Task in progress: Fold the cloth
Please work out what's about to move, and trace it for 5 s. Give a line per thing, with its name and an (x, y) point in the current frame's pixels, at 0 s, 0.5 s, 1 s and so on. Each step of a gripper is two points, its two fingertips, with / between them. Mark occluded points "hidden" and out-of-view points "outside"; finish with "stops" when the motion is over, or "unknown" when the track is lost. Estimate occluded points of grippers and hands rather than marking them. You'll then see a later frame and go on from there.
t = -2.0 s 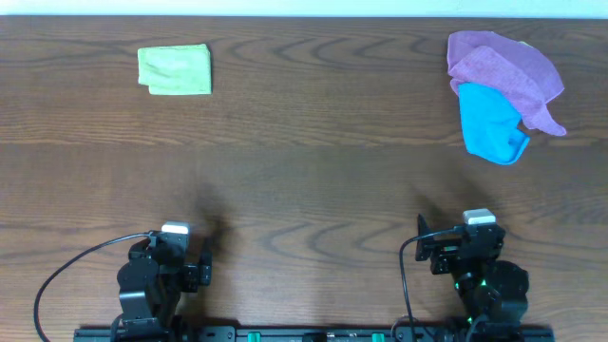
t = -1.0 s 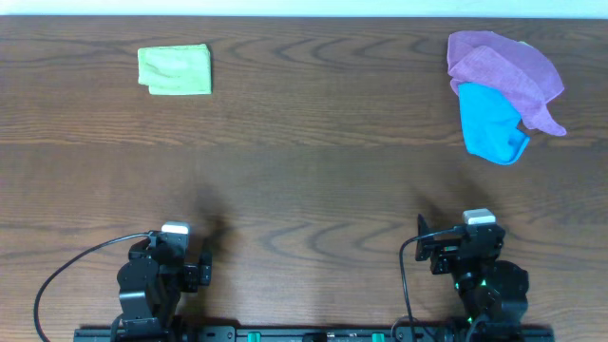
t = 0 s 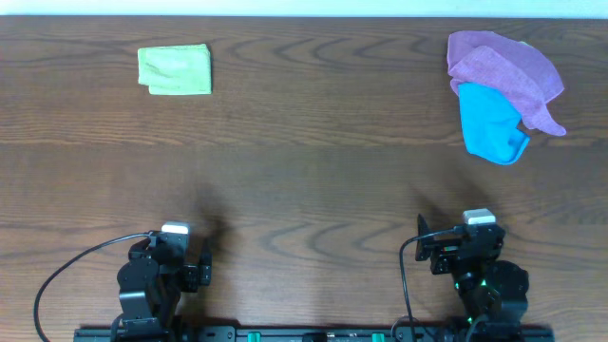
purple cloth: (507, 76) (507, 76) (507, 76) (507, 76) (507, 76) (507, 76) (507, 76) (506, 75) (504, 77) (478, 83) (392, 99)
robot's right gripper: (420, 217)/(470, 211) (423, 215)/(474, 210) (477, 162)/(533, 175) (514, 68)/(568, 87) (514, 57)/(562, 75) (504, 62)/(547, 78) (495, 73)/(533, 87) (508, 85)/(512, 87) (521, 71)/(521, 71) (492, 72)/(492, 72) (376, 89)/(376, 89)

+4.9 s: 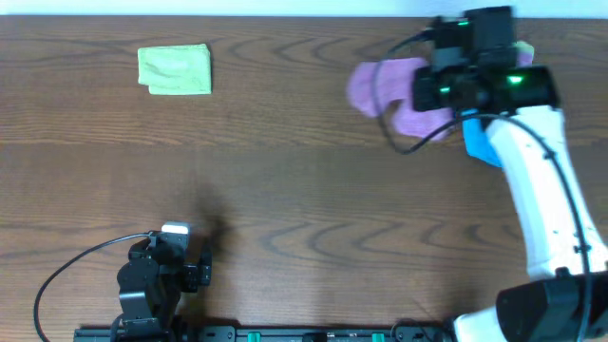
purple cloth: (407, 96) (333, 112) (325, 136) (325, 142) (325, 142) (325, 142) (318, 153) (311, 164) (308, 168) stops
robot's left gripper: (159, 235)/(206, 241) (159, 234)/(206, 241) (159, 235)/(205, 241) (159, 234)/(205, 240) (163, 236)/(208, 237) (163, 237)/(208, 236) (163, 237)/(208, 236) (163, 237)/(208, 236) (167, 237)/(211, 236) (168, 221)/(213, 218) (201, 186)/(237, 180)
robot's right gripper: (401, 86)/(401, 86) (327, 101)/(337, 96) (287, 159)/(320, 140) (295, 149)/(326, 130) (288, 152)/(312, 136) (289, 153)/(306, 141) (289, 166)/(289, 166) (241, 231)/(247, 225) (235, 195)/(263, 172) (294, 167)/(327, 155) (339, 174)/(373, 170)

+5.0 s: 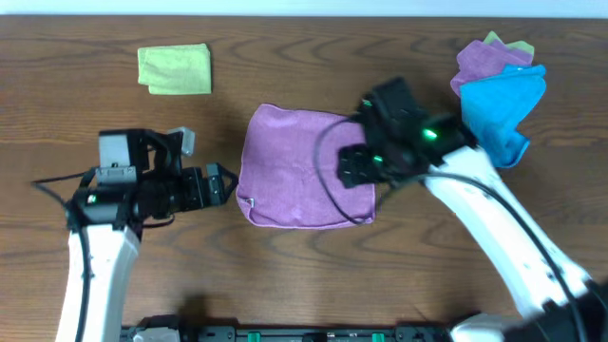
purple cloth: (308, 168) (308, 168) (308, 168) (308, 169) (309, 170) (310, 170) (310, 172) (309, 182) (310, 186) (311, 172) (305, 156)
robot's left gripper: (201, 186)/(237, 180) (216, 203)/(246, 180) (227, 214)/(253, 187) (252, 208)/(273, 188) (261, 201)/(262, 201) (260, 208)/(261, 208) (260, 213)/(261, 213) (258, 226)/(259, 226) (256, 225)/(256, 225) (258, 185)/(258, 185) (251, 151)/(252, 151)
robot's right gripper: (339, 174)/(373, 170) (366, 209)/(394, 218) (364, 214)/(390, 227) (364, 215)/(391, 229) (361, 219)/(388, 232) (358, 211)/(380, 226) (366, 211)/(368, 213) (368, 221)/(368, 221) (374, 222)/(374, 222) (378, 196)/(378, 196) (372, 153)/(372, 153)

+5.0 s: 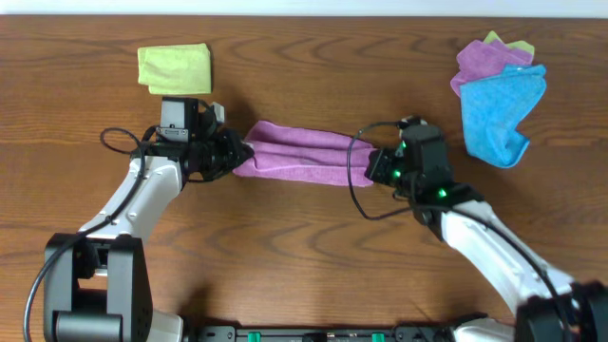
purple cloth: (305, 156) (304, 151) (305, 149) (303, 147) (301, 146) (301, 145) (301, 145) (299, 134) (300, 131) stops
robot's left gripper: (251, 151)/(252, 151) (252, 139)/(253, 139) (256, 138)/(256, 137) (255, 133)/(255, 132) (256, 126)/(256, 126) (256, 126)/(256, 126) (256, 126)/(256, 126) (257, 102)/(257, 102) (251, 97)/(251, 96) (257, 99)/(258, 99) (255, 100)/(264, 95)
robot's right gripper: (372, 153)/(372, 153) (372, 145)/(372, 145) (373, 144)/(375, 145) (375, 143)/(379, 144) (362, 152)/(374, 154) (360, 152)/(370, 155) (364, 152)/(364, 152) (363, 135)/(363, 135) (369, 132)/(369, 132) (374, 124)/(374, 124) (368, 129)/(384, 133)

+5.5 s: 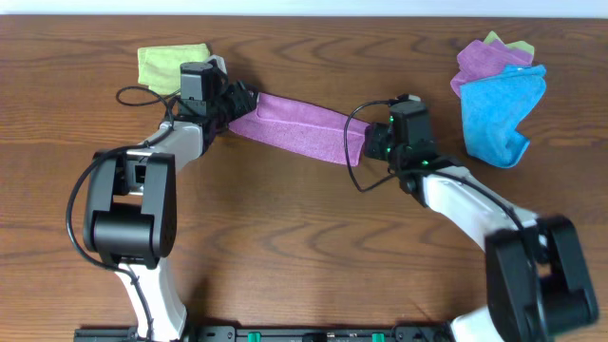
purple cloth: (298, 128) (299, 128) (300, 128) (299, 131) (303, 137) (328, 142) (327, 141) (326, 141) (326, 142) (324, 140) (311, 139)
robot's left gripper: (239, 100)/(256, 92) (244, 108)/(259, 101) (250, 115)/(254, 113) (243, 132)/(244, 131) (258, 151)/(259, 150) (278, 158)/(279, 158) (277, 159)/(278, 159) (277, 159)/(278, 159) (277, 159)/(278, 159) (275, 158)/(276, 158) (270, 155)/(271, 155)
robot's right gripper: (367, 129)/(384, 133) (370, 133)/(387, 139) (365, 136)/(378, 141) (367, 153)/(378, 157) (365, 162)/(386, 169) (377, 163)/(399, 173) (377, 149)/(399, 162) (374, 135)/(389, 145) (378, 140)/(378, 140) (362, 127)/(362, 127) (329, 123)/(329, 123)

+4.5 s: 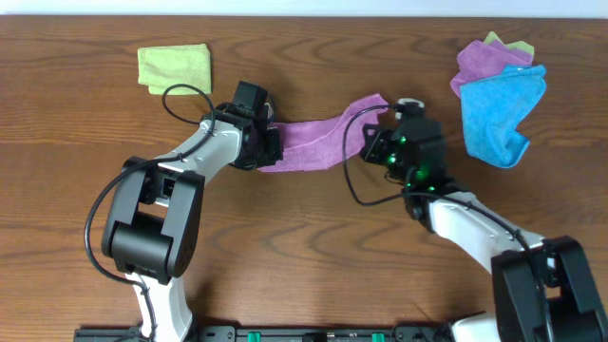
purple cloth: (324, 140) (311, 139) (298, 138) (286, 138) (276, 137) stops
robot's left gripper: (275, 158)/(276, 158) (270, 155)/(271, 155) (249, 143)/(250, 143) (222, 128)/(223, 127) (199, 127)/(200, 127) (199, 127)/(200, 127) (198, 127)/(199, 127) (178, 121)/(184, 118) (161, 127)/(197, 108) (175, 137)/(208, 115) (198, 156)/(224, 131)
robot's right gripper: (362, 127)/(362, 127) (329, 123)/(329, 123) (311, 126)/(311, 126) (294, 121)/(294, 121) (266, 127)/(266, 127) (255, 139)/(260, 138) (226, 164)/(234, 161) (227, 158)/(247, 150) (255, 134)/(297, 122) (346, 172)/(392, 160) (382, 230)/(423, 228)

